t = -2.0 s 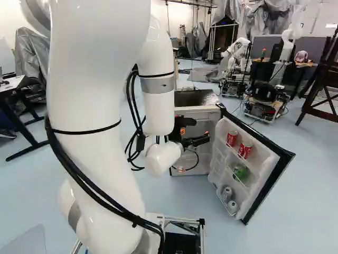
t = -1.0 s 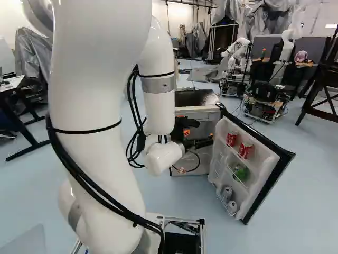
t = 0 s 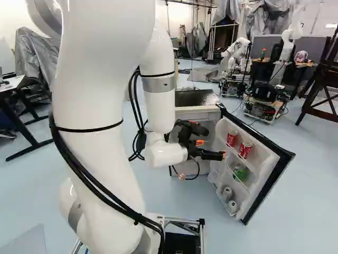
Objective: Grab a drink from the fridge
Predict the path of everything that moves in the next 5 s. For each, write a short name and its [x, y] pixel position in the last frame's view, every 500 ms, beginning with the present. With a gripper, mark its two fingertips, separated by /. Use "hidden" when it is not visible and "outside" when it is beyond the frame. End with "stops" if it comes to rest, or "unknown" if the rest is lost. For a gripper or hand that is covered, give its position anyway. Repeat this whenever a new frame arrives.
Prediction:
black gripper with orange tips: [203, 142]/[225, 155] [209, 144]/[228, 160] [209, 141]/[228, 156] [209, 138]/[227, 151] [211, 136]/[229, 149] [213, 134]/[230, 147] [215, 132]/[232, 145] [216, 131]/[232, 145] [217, 130]/[232, 146] [218, 130]/[233, 147] [221, 129]/[236, 146]

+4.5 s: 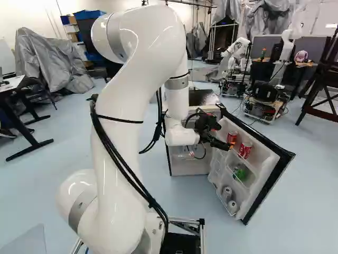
black gripper with orange tips: [218, 130]/[233, 147] [221, 129]/[236, 146] [222, 129]/[236, 146] [221, 128]/[235, 146] [221, 127]/[235, 145] [223, 127]/[237, 145] [224, 127]/[238, 144] [225, 127]/[239, 143] [228, 128]/[240, 141] [231, 130]/[239, 138] [231, 129]/[238, 137]

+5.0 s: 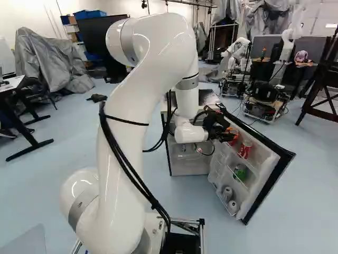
red soda can: [233, 138] [231, 136] [229, 134] [225, 132] [218, 130] [209, 130] [200, 130] [190, 129] [183, 126] [177, 124] [173, 121]
black gripper with orange tips: [231, 129]/[238, 137] [229, 127]/[236, 135] [226, 125]/[234, 133] [221, 123]/[230, 131] [214, 121]/[223, 129] [206, 121]/[215, 128] [196, 122]/[206, 127] [186, 122]/[196, 126] [177, 120]/[188, 123] [172, 118]/[183, 121] [168, 115]/[179, 117]

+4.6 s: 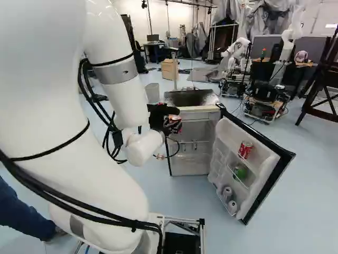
red soda can: [176, 124] [173, 120] [169, 117] [168, 113] [168, 109] [169, 106] [171, 104] [172, 102] stops
black gripper with orange tips: [171, 118]/[182, 120] [167, 115]/[178, 117] [164, 112]/[175, 113] [162, 107]/[174, 109] [163, 103]/[174, 104] [164, 100]/[175, 101] [166, 99]/[177, 99] [167, 97]/[178, 97] stops

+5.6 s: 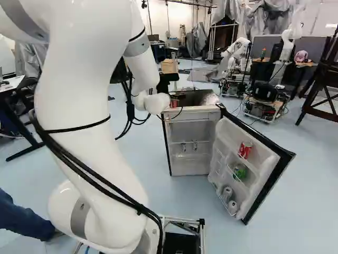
black gripper with orange tips: [162, 96]/[185, 96] [165, 96]/[189, 96] [173, 95]/[198, 98] [185, 93]/[209, 99] [198, 90]/[219, 99] [210, 92]/[228, 104] [219, 95]/[236, 110] [227, 100]/[244, 116] [235, 104]/[252, 121] [242, 107]/[260, 124] [249, 109]/[269, 126]

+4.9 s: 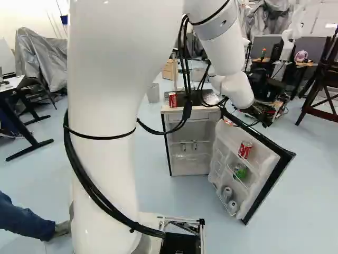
mini fridge door: [248, 165] [248, 165] [248, 165] [248, 165] [248, 165] [248, 165] [244, 166] [240, 168] [236, 169] [221, 168] [210, 165]
black gripper with orange tips: [248, 108]/[268, 125] [252, 110]/[276, 127] [253, 111]/[280, 126] [253, 111]/[280, 127] [250, 114]/[276, 131] [247, 119]/[271, 135] [245, 120]/[268, 137] [242, 122]/[265, 139] [239, 123]/[262, 141] [235, 124]/[258, 143] [230, 126]/[253, 144]

